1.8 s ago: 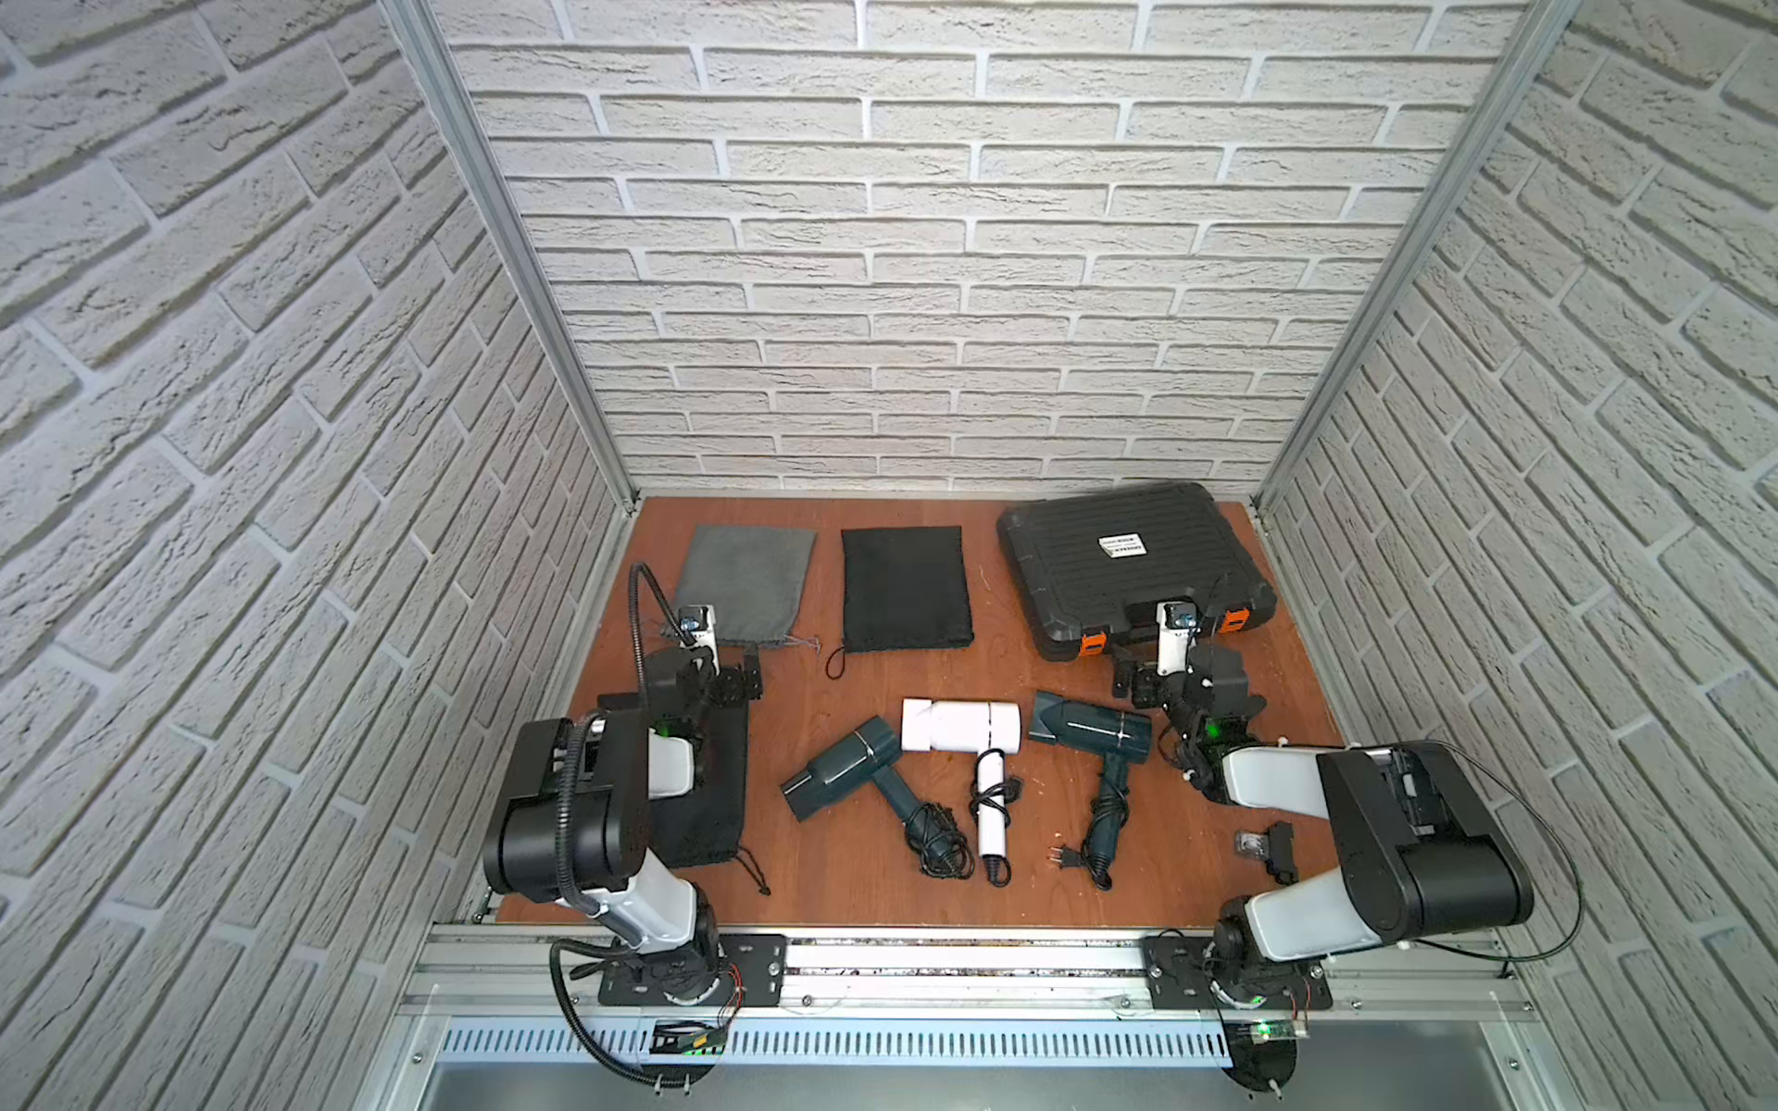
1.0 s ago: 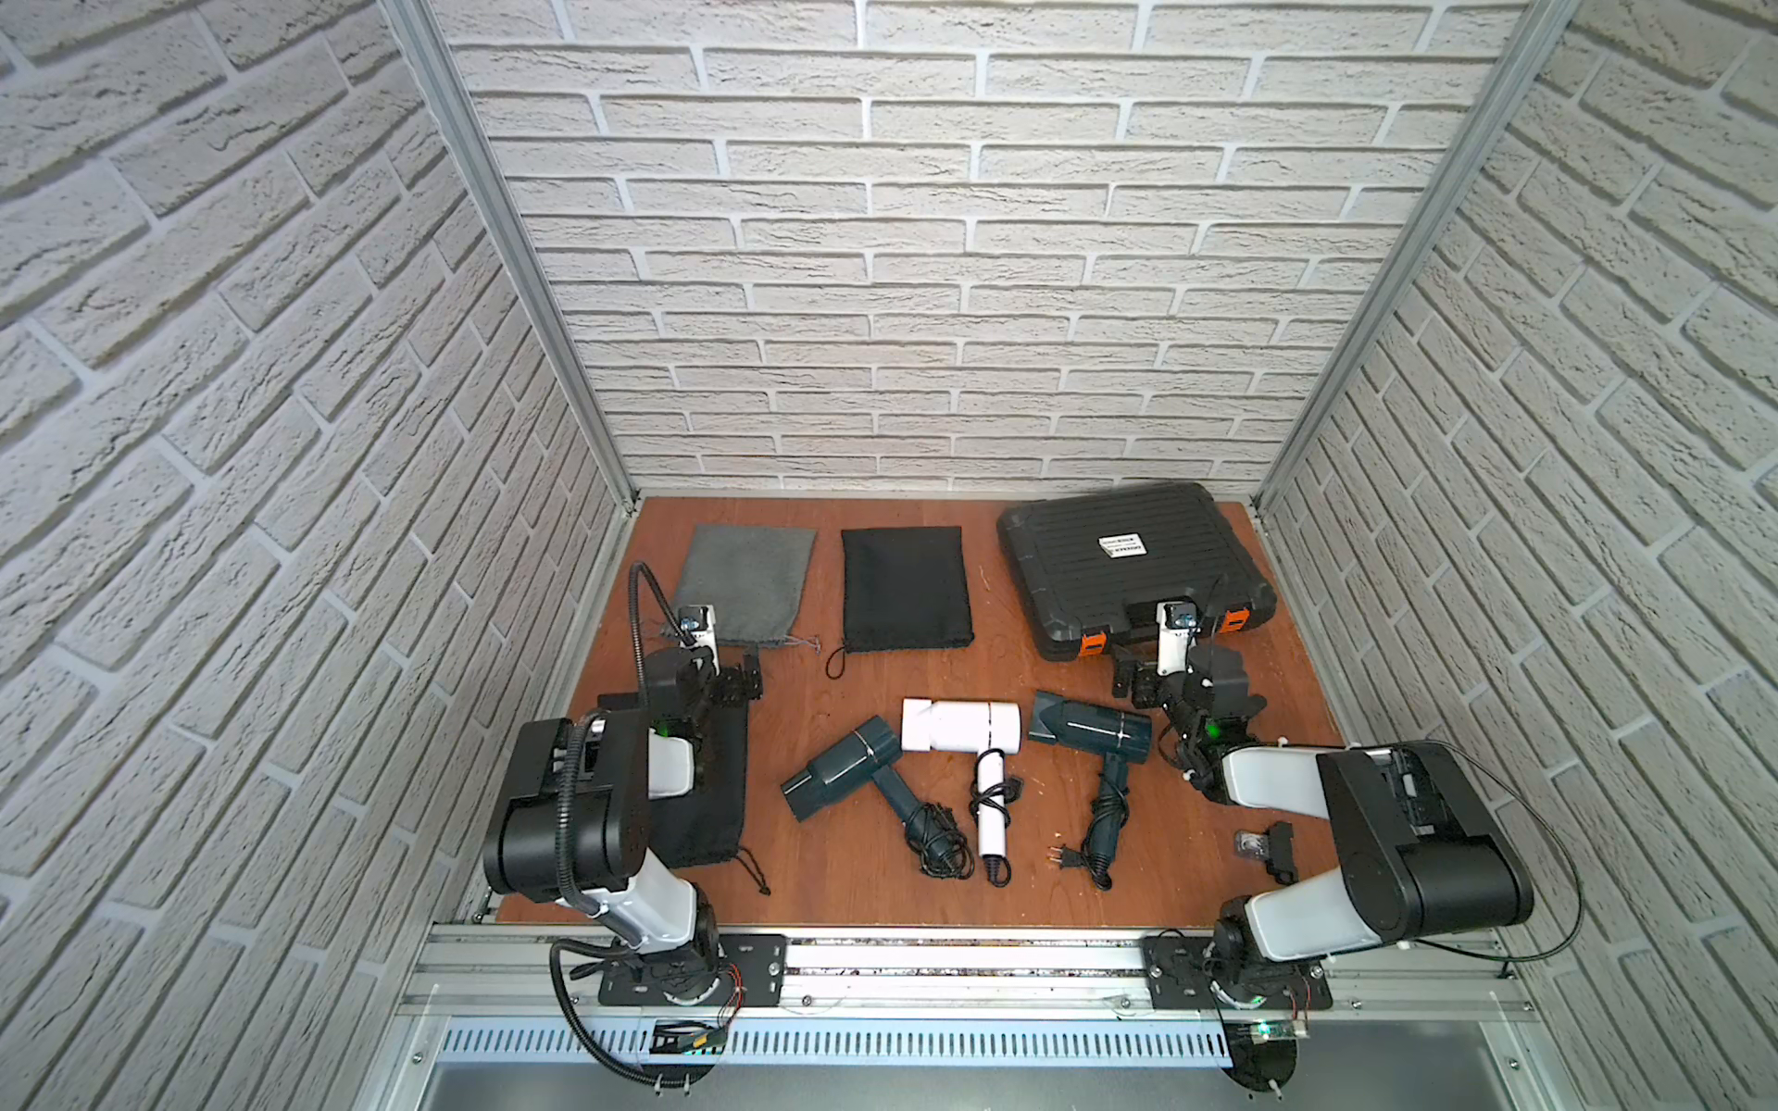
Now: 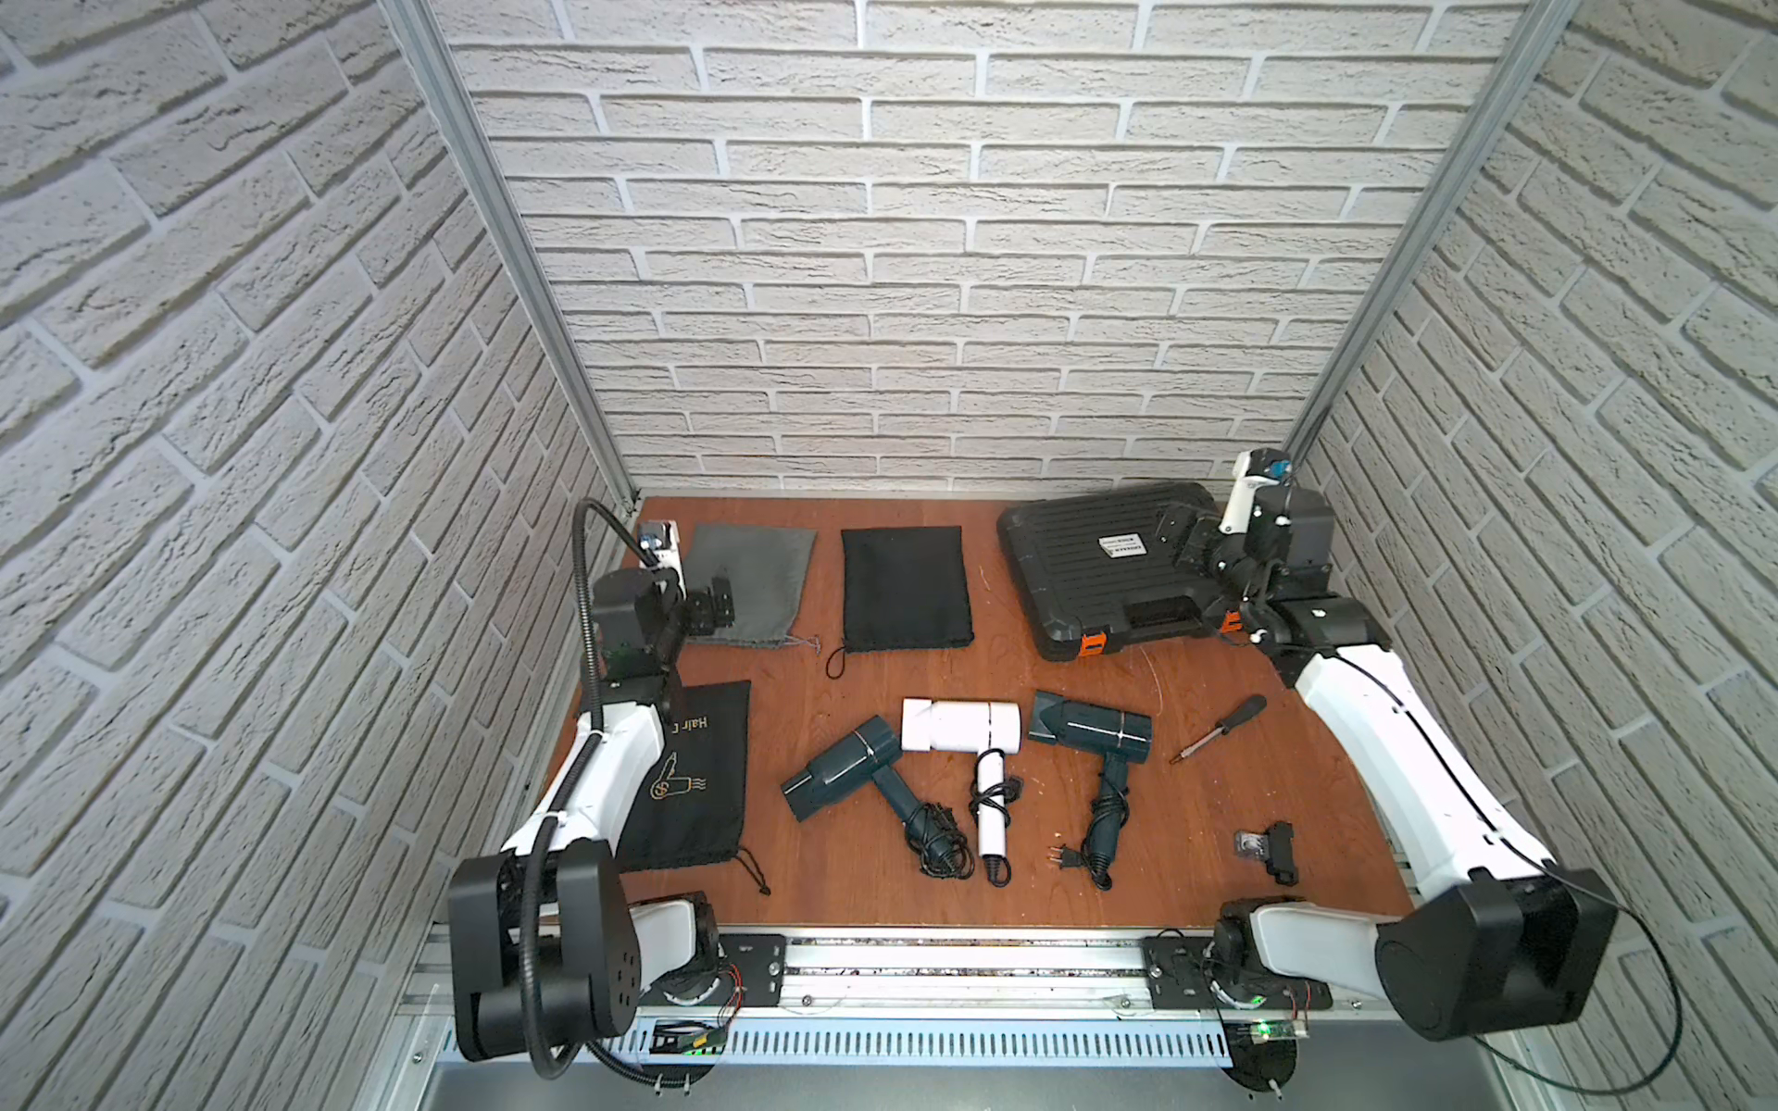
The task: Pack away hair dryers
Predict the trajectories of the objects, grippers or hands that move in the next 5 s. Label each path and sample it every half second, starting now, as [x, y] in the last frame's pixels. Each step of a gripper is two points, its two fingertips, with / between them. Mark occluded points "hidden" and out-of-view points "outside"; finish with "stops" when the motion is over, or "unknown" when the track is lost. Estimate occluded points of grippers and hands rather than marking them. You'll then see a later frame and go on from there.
dark teal hair dryer: [872, 789] [872, 789] [872, 789] [872, 789] [872, 789] [870, 791] [870, 788] [872, 784] [875, 778] [877, 736] [879, 694]
left gripper: [728, 578]/[733, 622] [666, 590]/[682, 644] [667, 621]/[676, 681] [690, 639]/[691, 702] [704, 643]/[701, 705] [718, 654]/[713, 713] [730, 660]/[718, 724] [743, 659]/[725, 724] [758, 655]/[735, 719] [794, 655]/[764, 713] [830, 654]/[793, 708]
right gripper: [1170, 506]/[1159, 550] [1080, 595]/[1071, 651] [960, 715]/[970, 768] [883, 782]/[908, 826] [860, 796]/[888, 835] [866, 797]/[889, 831] [873, 797]/[895, 824] [880, 795]/[902, 820] [887, 789]/[909, 814] [896, 755]/[916, 782] [905, 721]/[924, 750]

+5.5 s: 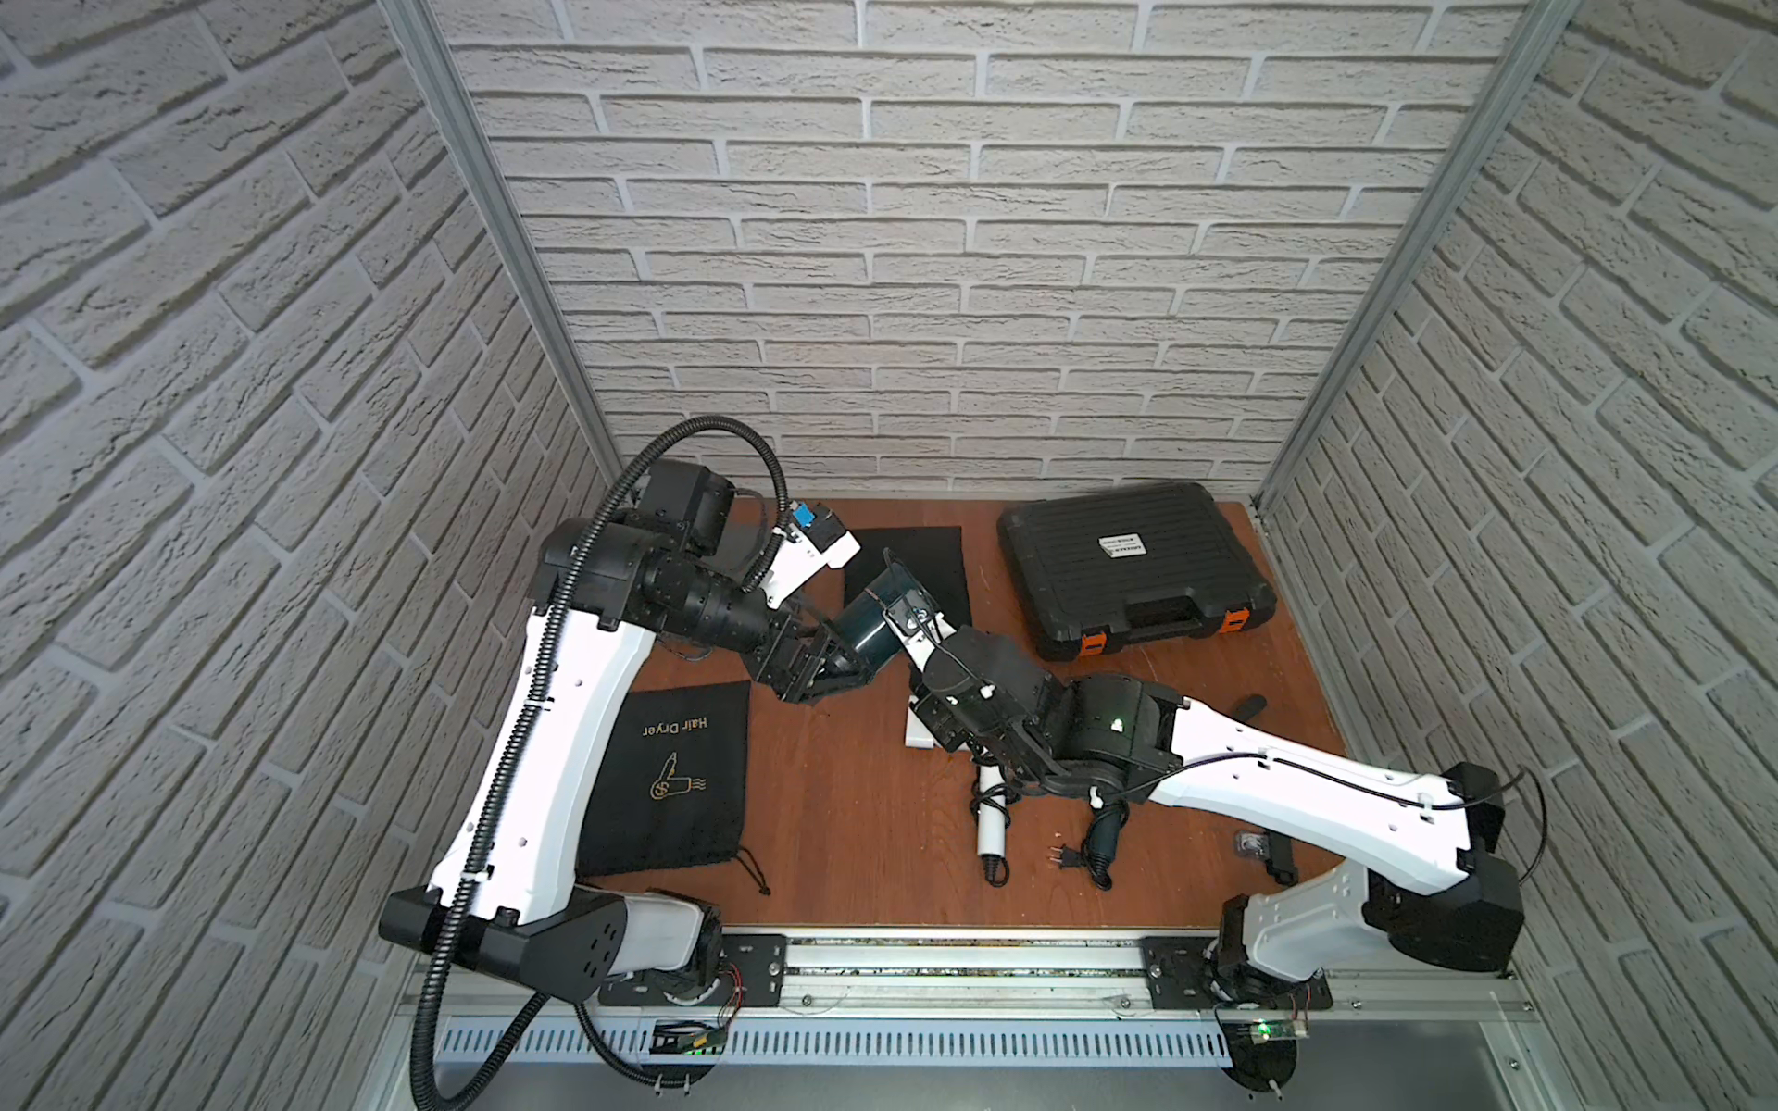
dark teal hair dryer: [881, 655] [875, 649] [876, 644] [878, 642] [878, 642] [883, 628] [900, 630] [903, 623] [902, 614] [886, 611] [875, 613]
left gripper: [864, 653]/[819, 703] [869, 661]/[813, 694] [874, 660]/[815, 684] [876, 657]/[822, 680] [878, 658]/[825, 680] [886, 650]/[839, 669] [906, 655]/[864, 669] [907, 651]/[867, 665] [904, 643]/[867, 657] [893, 634]/[862, 644] [894, 631]/[861, 637]
right gripper: [914, 689]/[931, 719] [905, 686]/[921, 715] [897, 686]/[913, 715] [888, 686]/[905, 719] [878, 686]/[895, 722] [1003, 661]/[1031, 728] [992, 678]/[1006, 733] [982, 668]/[998, 721] [968, 658]/[985, 704] [941, 649]/[960, 684] [898, 645]/[909, 674]

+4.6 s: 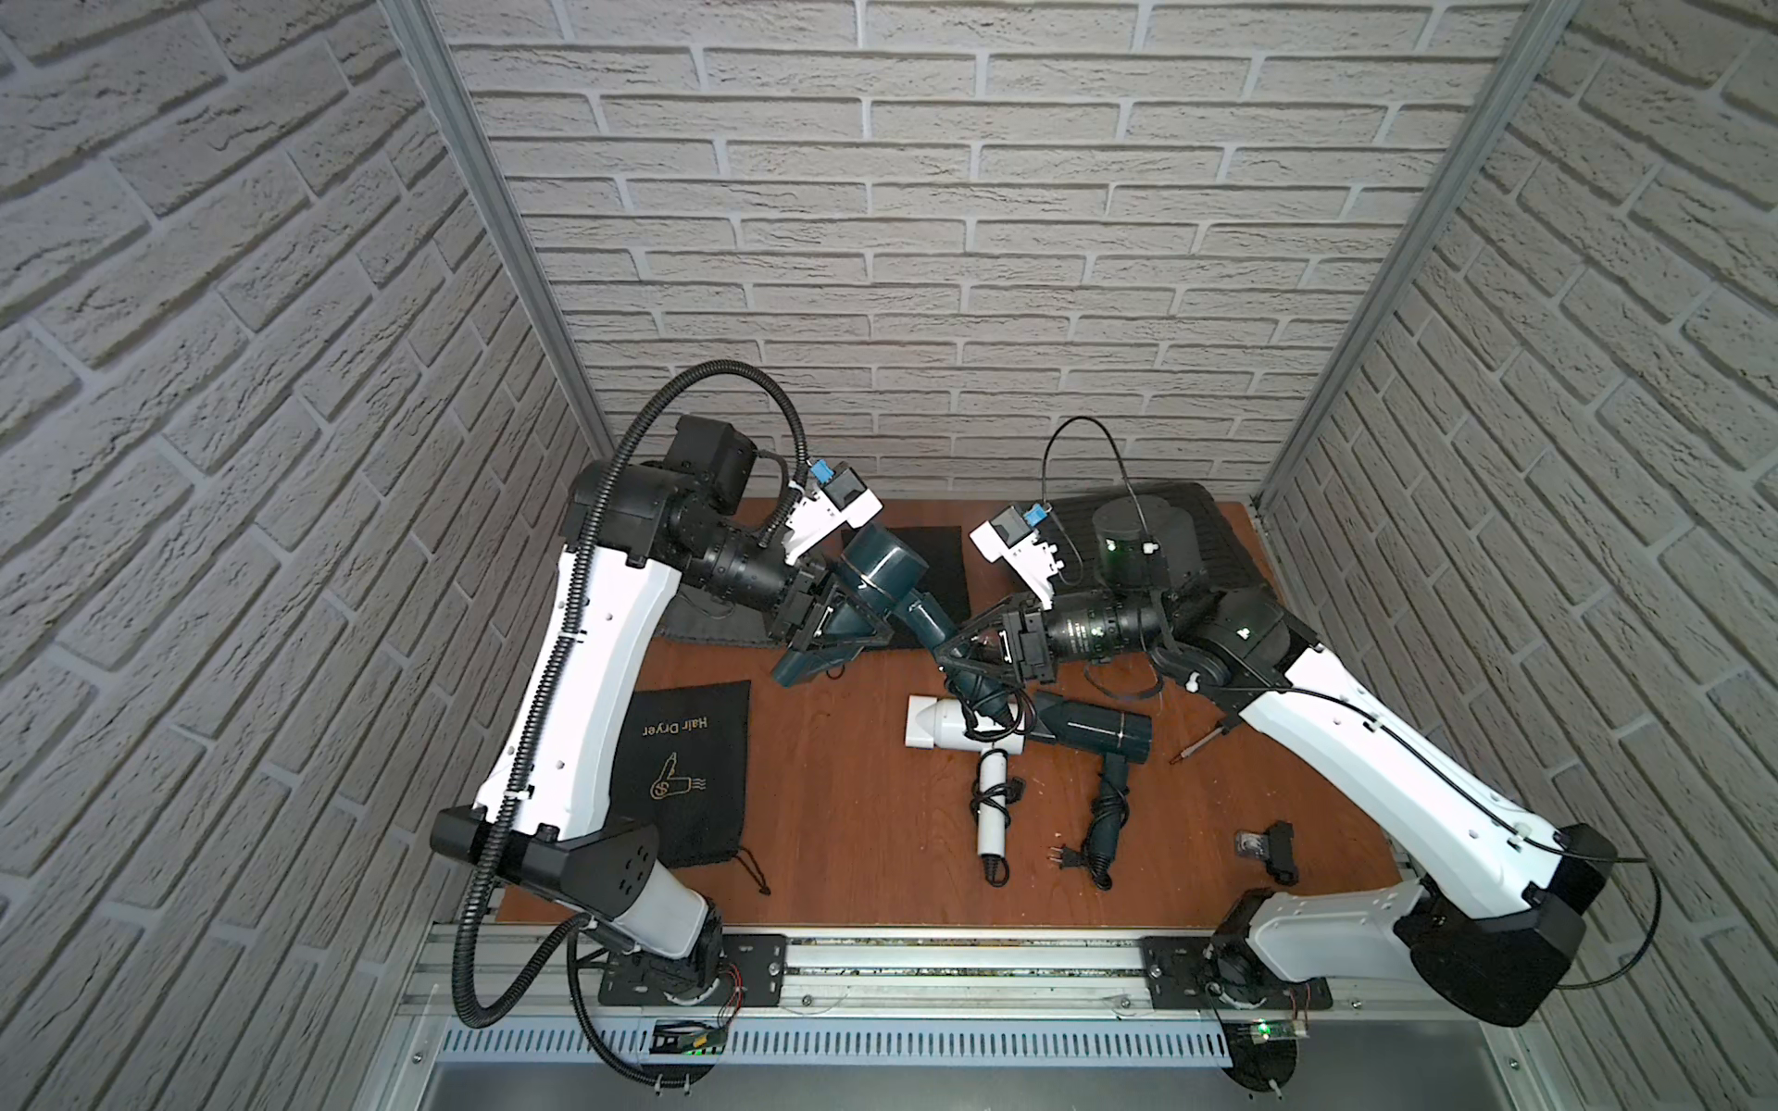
dark teal hair dryer: [883, 611] [872, 614] [880, 612] [883, 609] [883, 606] [879, 603] [876, 607] [875, 604] [875, 587] [876, 574] [877, 572]
left gripper: [892, 633]/[861, 642] [895, 630]/[861, 636] [900, 627]/[869, 632] [902, 622]/[872, 628] [900, 617]/[872, 623] [900, 614]/[872, 618] [902, 616]/[877, 610] [905, 610]/[878, 602] [904, 591]/[878, 582] [903, 577]/[878, 568] [902, 574]/[877, 565]
right gripper: [936, 647]/[956, 680] [889, 644]/[897, 672] [883, 662]/[903, 692] [902, 674]/[924, 701] [937, 682]/[954, 702] [937, 681]/[952, 698] [914, 678]/[928, 697] [922, 671]/[931, 697] [922, 647]/[932, 670] [908, 626]/[921, 647] [888, 616]/[902, 640]

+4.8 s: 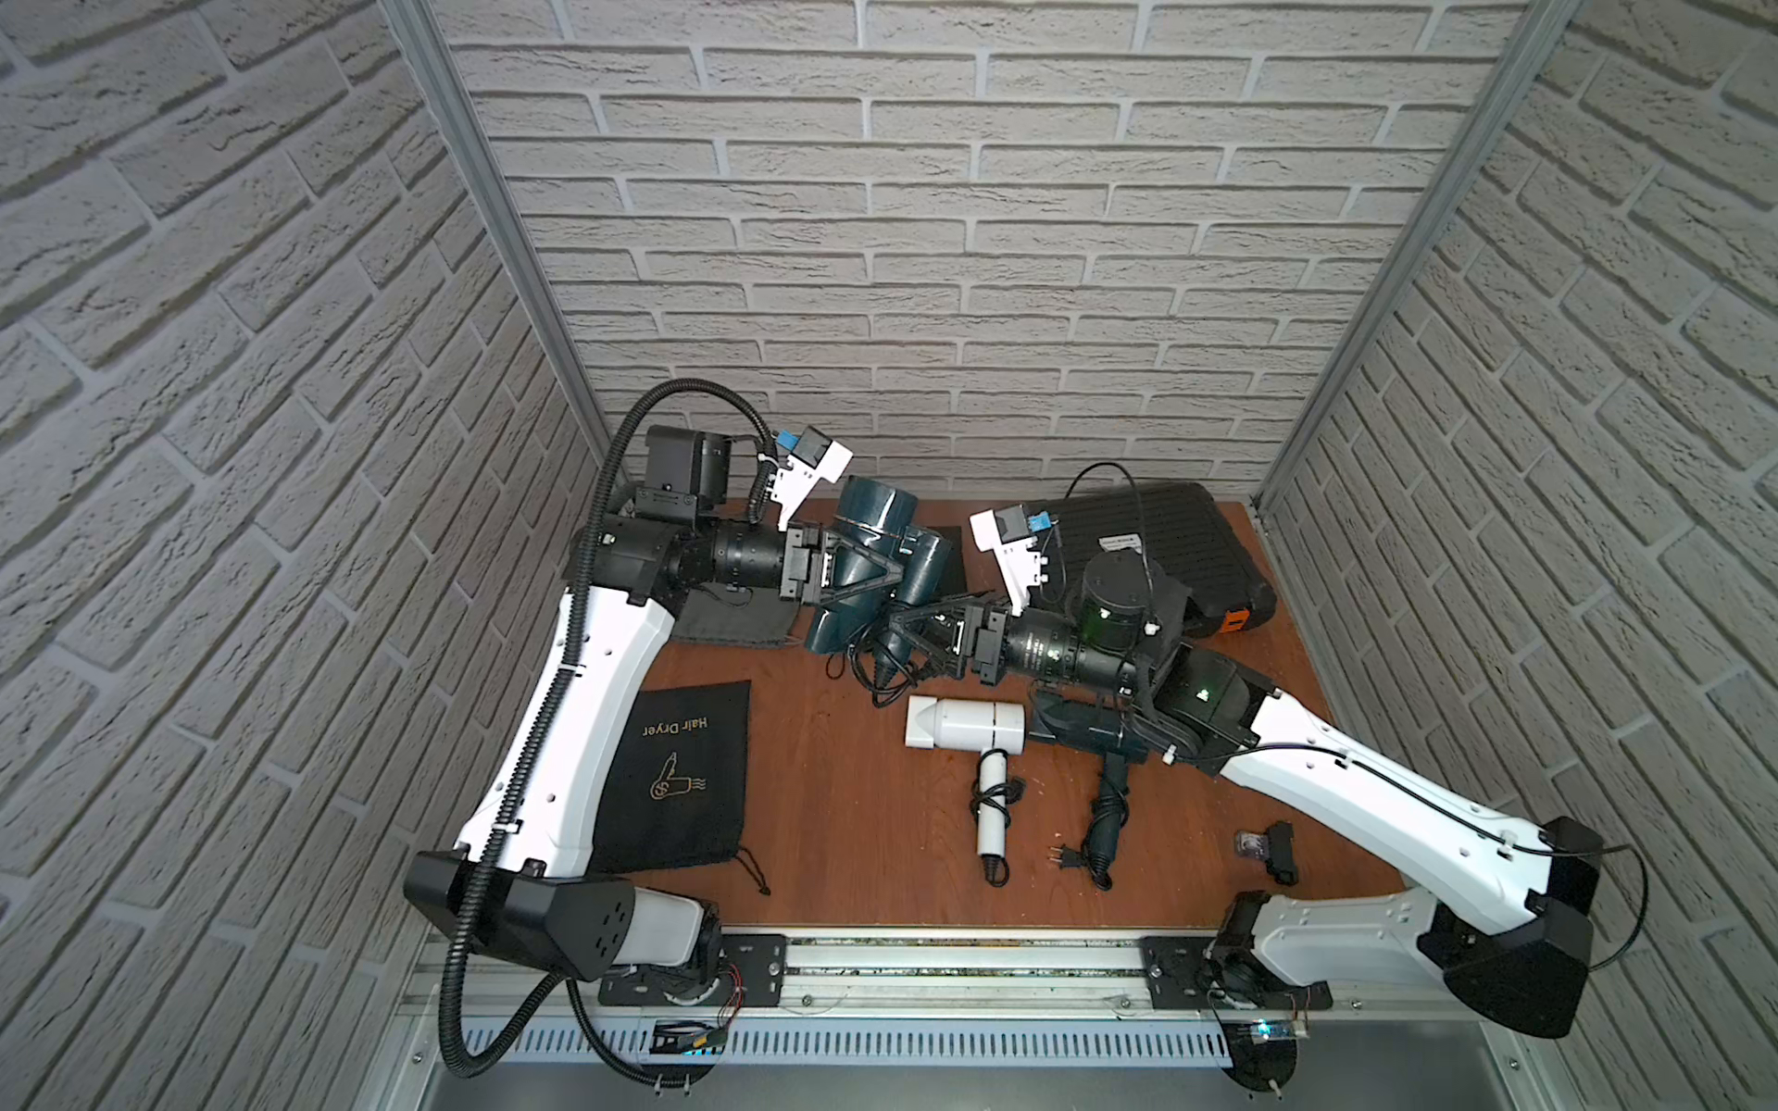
dark teal hair dryer: [878, 572] [876, 571] [874, 569] [868, 569] [864, 571] [871, 578] [909, 580] [956, 578] [966, 587] [975, 589] [986, 591]
left gripper: [903, 575]/[878, 567] [900, 572]/[876, 564] [896, 569]/[874, 560] [891, 566]/[870, 558] [887, 564]/[867, 556] [881, 563]/[861, 555] [830, 585]/[813, 587] [728, 775]/[683, 811] [703, 863]/[653, 878] [719, 862]/[670, 878] [728, 863]/[683, 879]
right gripper: [892, 619]/[906, 642] [883, 612]/[896, 637] [874, 605]/[888, 633] [870, 602]/[884, 630] [866, 602]/[880, 629] [871, 609]/[885, 636] [910, 611]/[920, 636] [959, 611]/[967, 633] [968, 620]/[977, 642] [977, 623]/[986, 645] [988, 625]/[996, 647]

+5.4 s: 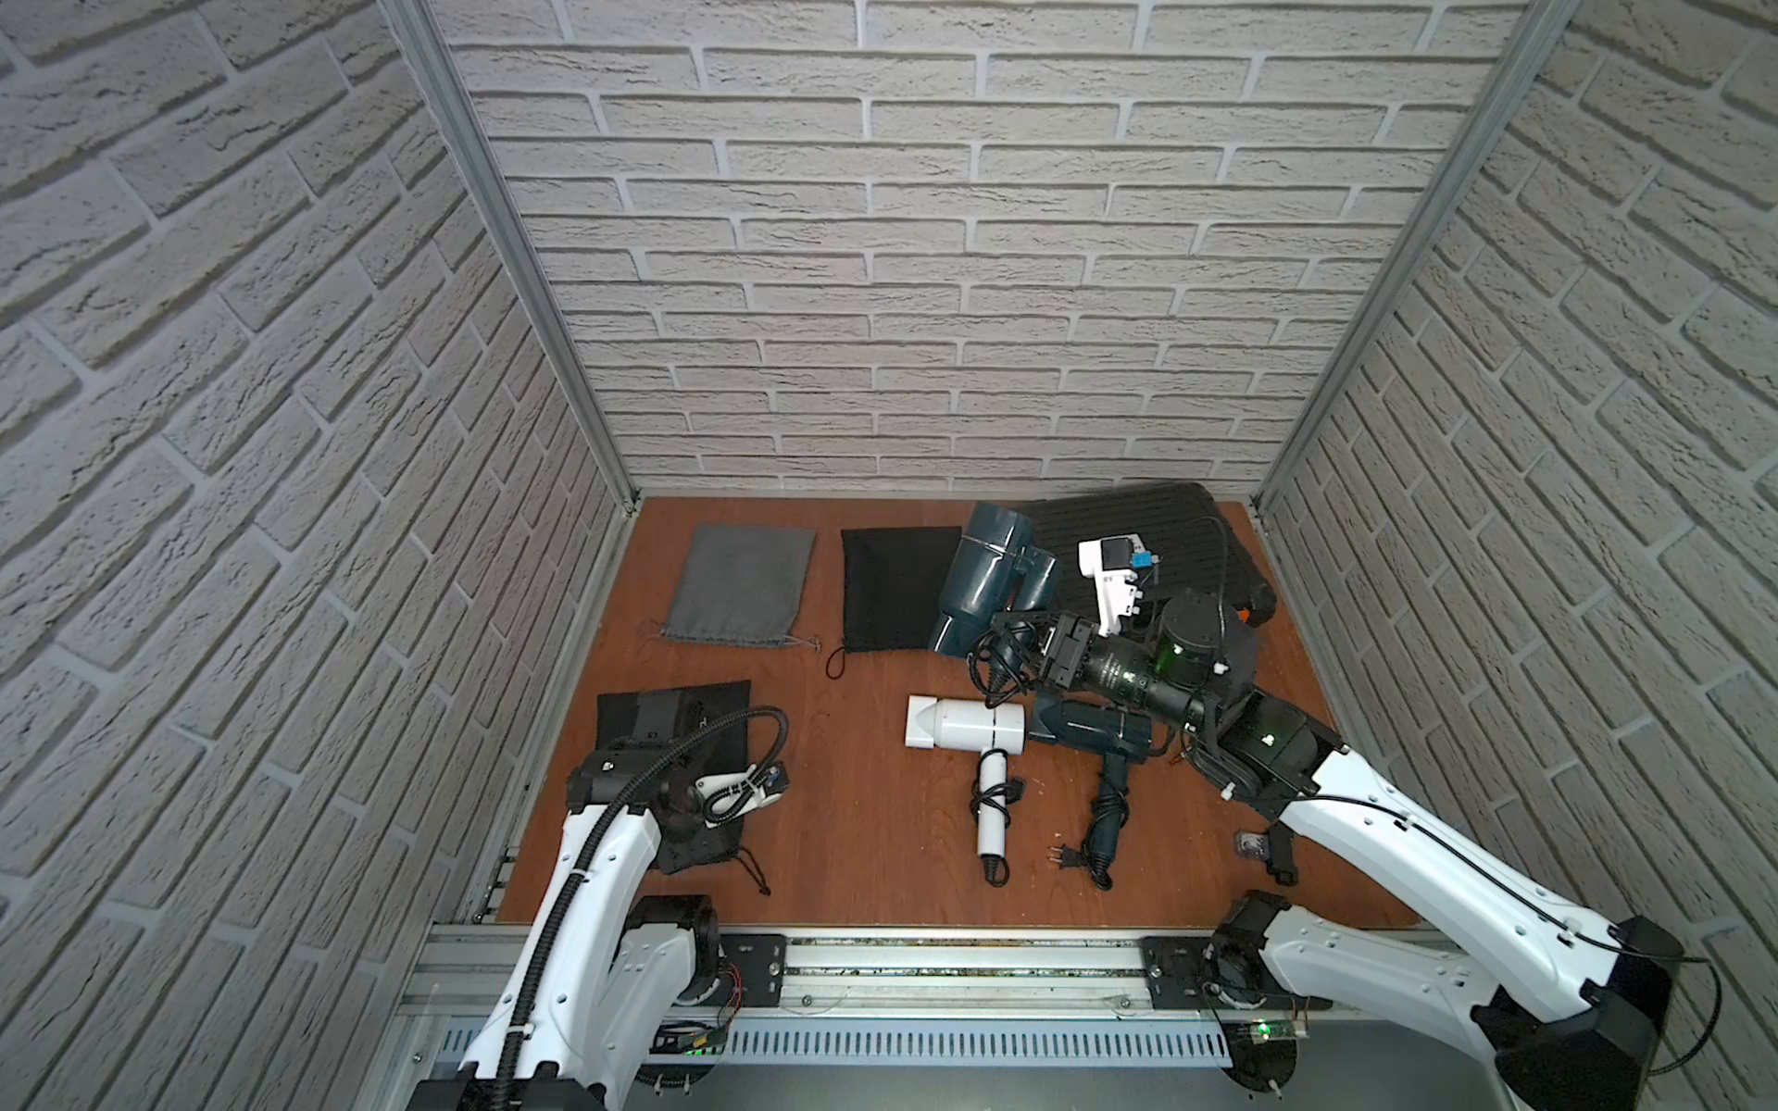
dark teal hair dryer: [995, 589] [995, 592] [997, 592] [1001, 590] [1008, 590] [1025, 594] [1035, 597] [1039, 596] [1042, 594] stops
black printed drawstring bag: [670, 775] [670, 775] [670, 775] [679, 778] [696, 777] [709, 768] stops
left gripper: [728, 858]/[681, 875] [742, 858]/[694, 878] [747, 853]/[706, 875] [763, 833]/[726, 852] [789, 815]/[751, 838] [812, 812]/[769, 836] [833, 799]/[791, 827] [839, 797]/[795, 822] [823, 820]/[780, 842] [816, 813]/[779, 830] [814, 806]/[784, 823]
right gripper: [995, 625]/[1003, 647] [995, 625]/[1003, 647] [997, 625]/[1006, 647] [999, 624]/[1007, 646] [1006, 623]/[1013, 646] [1022, 627]/[1028, 649] [1032, 630]/[1037, 653] [1036, 630]/[1041, 653] stops

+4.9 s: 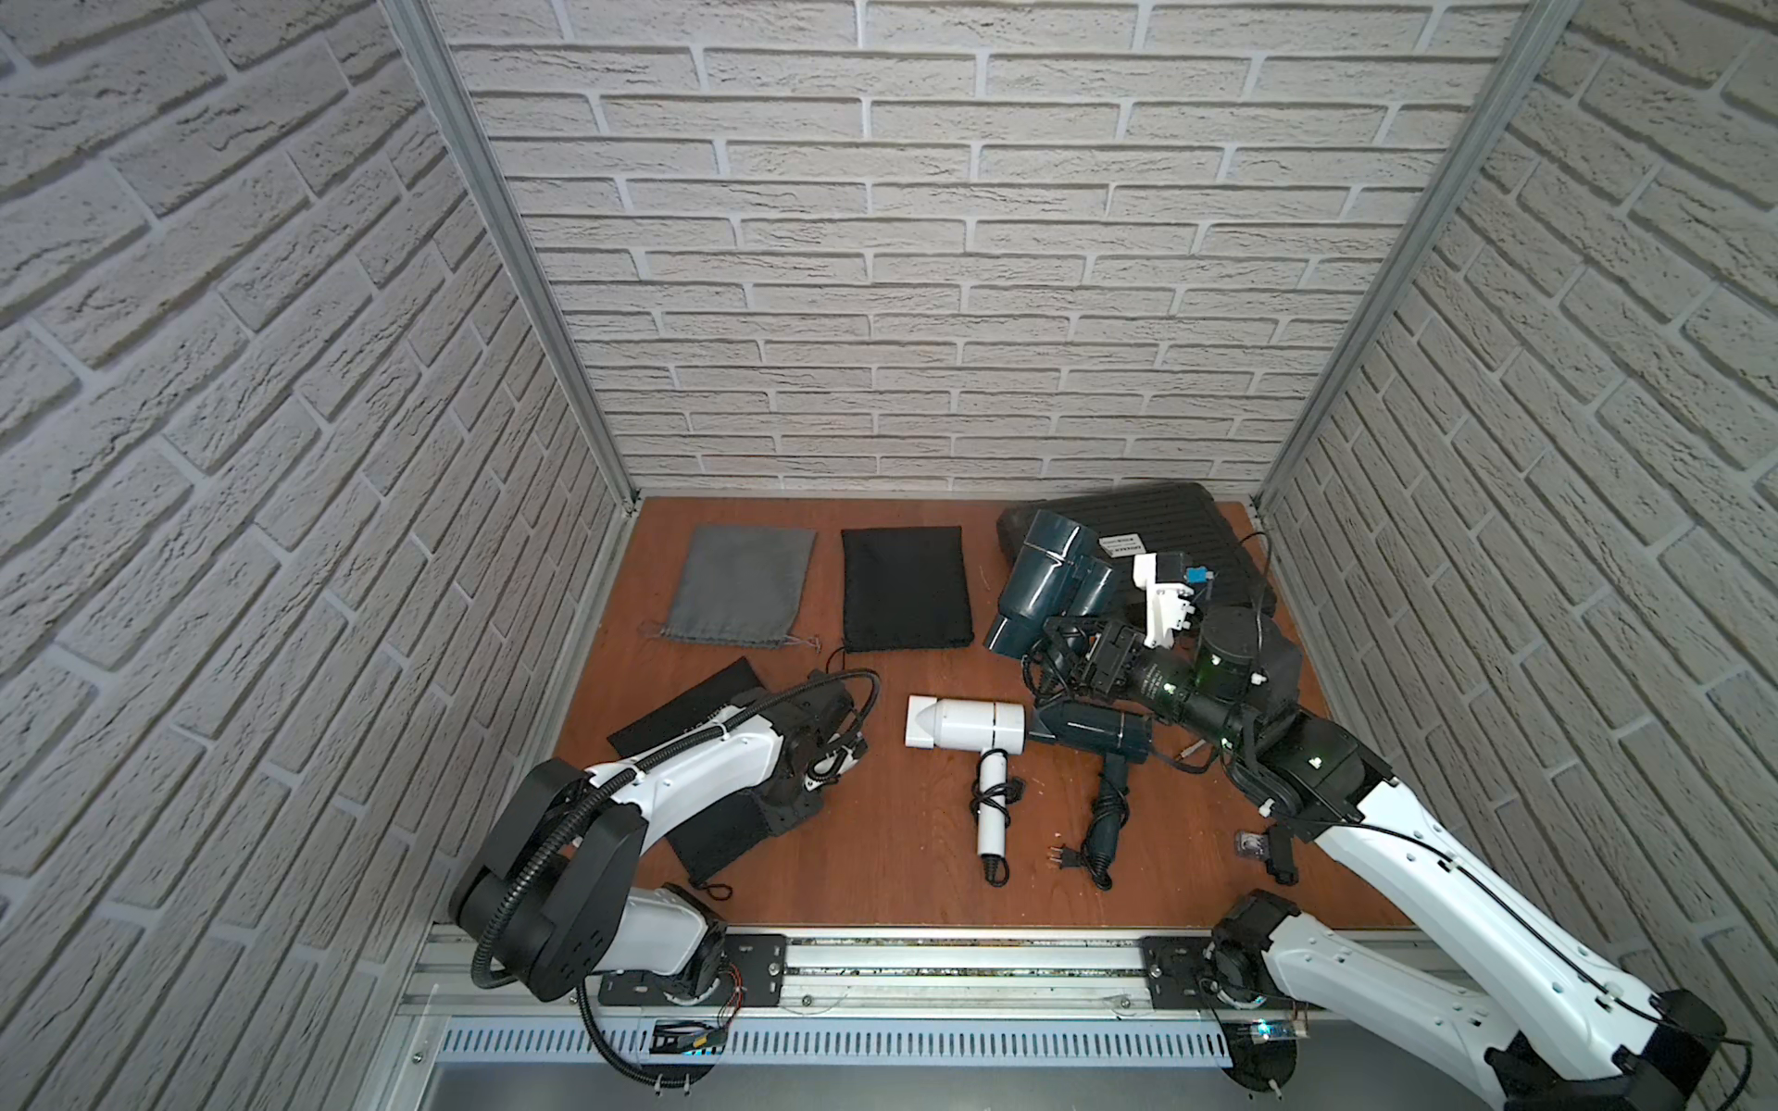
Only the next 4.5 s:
dark teal hair dryer: [1053, 594] [1058, 601] [1064, 607] [1044, 638] [987, 707] [931, 775] [900, 783] [881, 786] [863, 792] [849, 792]
black printed drawstring bag: [711, 767] [730, 767] [750, 767] [772, 760] [798, 742] [825, 725] stops
left gripper: [814, 811]/[783, 828] [813, 786]/[784, 803] [812, 762]/[786, 779] [818, 735]/[795, 751] [835, 705]/[815, 718] [853, 675]/[836, 686] [856, 672]/[839, 686] [858, 680]/[842, 694] [854, 692]/[838, 704] [857, 699]/[841, 711]
right gripper: [1047, 630]/[1053, 653] [1054, 637]/[1059, 659] [1060, 643]/[1066, 666] [1045, 671]/[1052, 693] [999, 730]/[1008, 754] [953, 789]/[964, 814] [914, 794]/[928, 819] [895, 794]/[908, 819] [879, 794]/[893, 819] [865, 790]/[879, 815]

